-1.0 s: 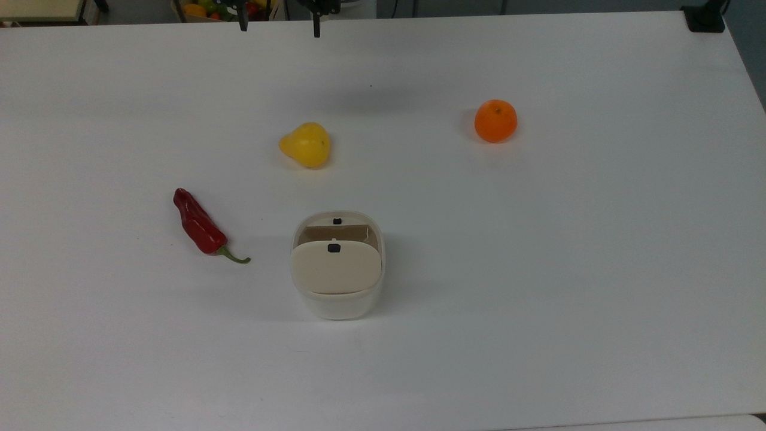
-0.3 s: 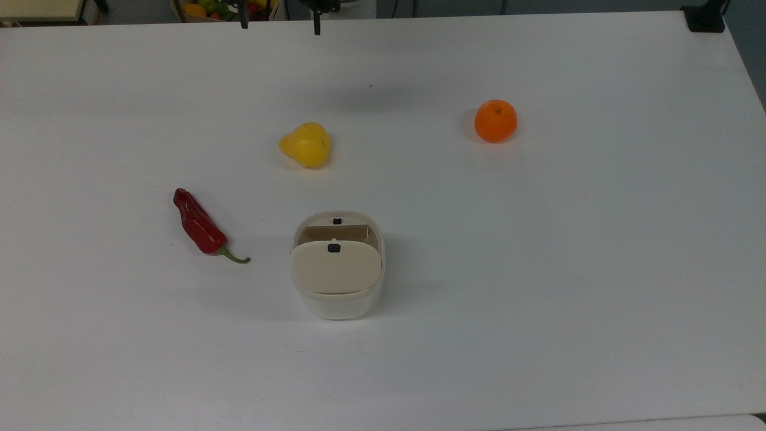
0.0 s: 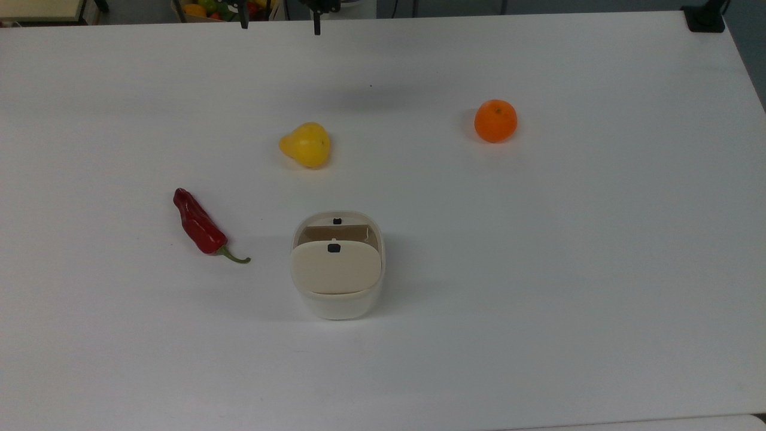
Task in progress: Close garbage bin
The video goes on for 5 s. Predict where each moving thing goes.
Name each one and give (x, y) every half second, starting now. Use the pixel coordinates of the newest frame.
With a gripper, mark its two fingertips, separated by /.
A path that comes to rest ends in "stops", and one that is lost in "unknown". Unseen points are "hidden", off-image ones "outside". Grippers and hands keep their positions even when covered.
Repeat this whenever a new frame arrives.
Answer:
gripper: (250, 26)/(316, 31) (266, 33)/(301, 36) (284, 37)/(285, 37) (285, 98)/(286, 98) (309, 187)/(309, 187) (330, 248)/(331, 248) (342, 271)/(343, 271) (343, 257)/(344, 257) (342, 231)/(343, 231) stops

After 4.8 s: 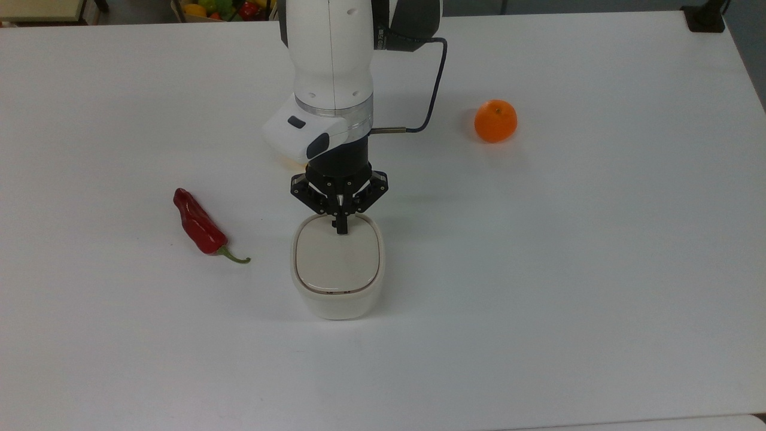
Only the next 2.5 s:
gripper: (343, 232)/(343, 232) (341, 231)/(342, 231) (333, 167)/(334, 166) (309, 72)/(310, 72) (275, 28)/(303, 31) (255, 21)/(321, 27)

